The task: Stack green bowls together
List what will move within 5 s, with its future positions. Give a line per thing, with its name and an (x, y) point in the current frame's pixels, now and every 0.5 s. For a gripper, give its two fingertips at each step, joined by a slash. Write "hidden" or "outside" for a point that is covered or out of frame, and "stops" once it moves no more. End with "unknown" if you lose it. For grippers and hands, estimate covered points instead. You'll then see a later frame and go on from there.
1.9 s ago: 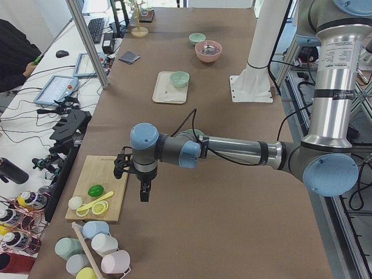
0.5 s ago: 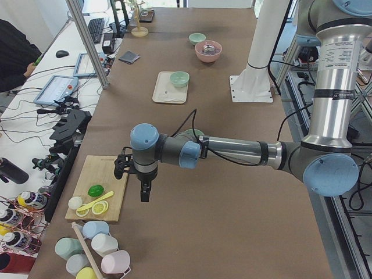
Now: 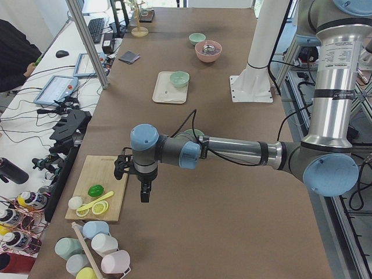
robot's left gripper: (146, 200)/(149, 180) (147, 200)/(149, 180) (146, 200)/(149, 180) (146, 200)/(149, 180) (146, 200)/(149, 180) (146, 199)/(149, 179) (145, 197)/(148, 177) (142, 187)/(147, 169) (145, 183)/(151, 165) (154, 170)/(157, 152) (171, 158)/(174, 141)
robot's right gripper: (179, 8)/(179, 3) (179, 8)/(179, 3) (179, 8)/(179, 3) (179, 8)/(179, 3) (179, 8)/(179, 3) (179, 8)/(179, 3) (179, 8)/(179, 4) (177, 8)/(177, 4) (176, 10)/(176, 6) (176, 11)/(176, 7) (177, 14)/(176, 10)

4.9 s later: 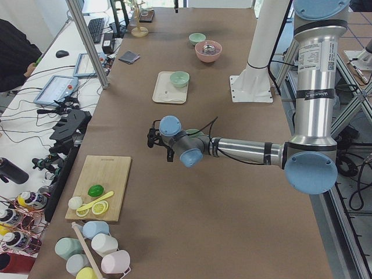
light green bowl: (193, 138) (193, 138) (193, 138) (193, 138) (193, 138) (193, 135) (193, 125) (193, 116) (185, 106) (178, 96) (174, 90)
robot's left gripper: (169, 158)/(171, 142) (186, 153)/(188, 138) (188, 154)/(189, 144) (187, 153)/(188, 145) (186, 153)/(187, 145) (187, 150)/(187, 148) (192, 143)/(192, 142) (189, 130)/(189, 129) (180, 111)/(180, 111) (174, 106)/(174, 105) (174, 104)/(174, 103)
robot's right gripper: (177, 13)/(176, 10) (177, 15)/(176, 12) (178, 15)/(176, 12) (178, 15)/(176, 12) (178, 16)/(176, 12) (178, 15)/(176, 12) (177, 15)/(176, 12) (179, 19)/(177, 16) (186, 30)/(184, 28) (194, 34)/(191, 33) (196, 35)/(194, 34)

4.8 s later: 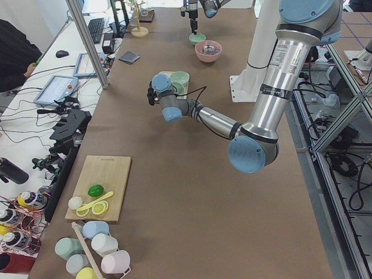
light green bowl: (174, 90) (174, 90) (174, 85) (175, 73) (177, 69) (178, 72) (179, 76) hidden hidden hidden hidden
light green bowl: (197, 39) (197, 39) (196, 37) (194, 32) (191, 30) (186, 28) (181, 26) (179, 26) (177, 26) (176, 27) (177, 39)
robot's left gripper: (174, 104)/(174, 104) (174, 104)/(174, 103) (173, 102)/(173, 101) (176, 86)/(176, 85) (178, 81)/(178, 80) (181, 82)/(181, 81) (182, 81)/(181, 80) (179, 80)/(179, 80) (179, 84)/(179, 77) (176, 82)/(175, 69) (171, 85)/(169, 71)
robot's right gripper: (195, 35)/(193, 33) (196, 36)/(195, 35) (196, 34)/(196, 34) (192, 29)/(192, 29) (187, 28)/(187, 28) (182, 25)/(182, 25) (179, 24)/(179, 24) (179, 24)/(179, 24) (179, 23)/(179, 24) (176, 24)/(176, 25) (173, 37)/(173, 37)

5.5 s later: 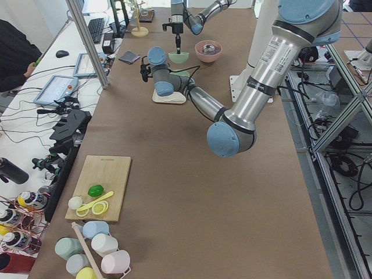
light green bowl: (178, 58) (179, 63) (180, 69) (180, 71) (180, 72) stops
robot's left gripper: (166, 88)/(164, 74) (164, 92)/(162, 77) (164, 93)/(161, 78) (164, 93)/(161, 78) (164, 94)/(161, 79) (156, 95)/(153, 80) (138, 120)/(139, 103) (139, 153)/(142, 136) (141, 173)/(143, 156) (137, 181)/(140, 163) (139, 189)/(142, 171)
robot's right gripper: (178, 54)/(178, 54) (179, 64)/(179, 64) (180, 66)/(180, 66) (180, 67)/(180, 67) (178, 66)/(179, 65) (170, 53)/(171, 52) (164, 39)/(164, 35) (165, 28)/(165, 23) (168, 24)/(168, 18) (169, 20)/(169, 15) (171, 13)/(170, 8)

